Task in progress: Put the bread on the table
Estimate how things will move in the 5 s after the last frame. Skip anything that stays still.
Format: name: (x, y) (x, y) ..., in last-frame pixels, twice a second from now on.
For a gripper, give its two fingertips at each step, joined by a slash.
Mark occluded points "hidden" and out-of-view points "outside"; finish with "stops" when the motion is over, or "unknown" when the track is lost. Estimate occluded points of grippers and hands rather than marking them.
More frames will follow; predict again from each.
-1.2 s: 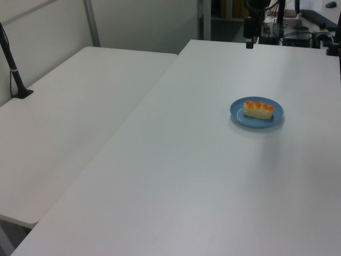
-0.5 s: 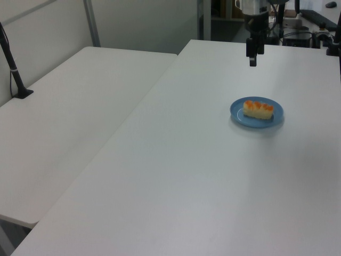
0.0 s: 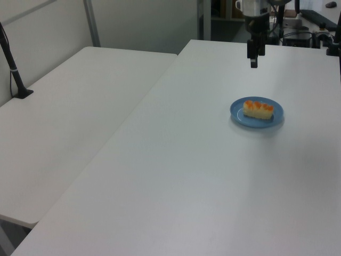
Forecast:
yellow bread with orange top: (258, 110) (258, 110) (258, 110) (258, 110) (257, 105) (254, 89) (258, 79) (262, 81) (262, 86) stops
gripper: (262, 55)/(255, 66) (262, 80)/(256, 93) (262, 95)/(256, 107) (261, 105)/(256, 115) (259, 107)/(258, 111) (254, 92)/(253, 96) (262, 75)/(262, 78) (263, 84)/(263, 89) (250, 65)/(246, 77) (240, 54)/(232, 67) (257, 39)/(249, 50)

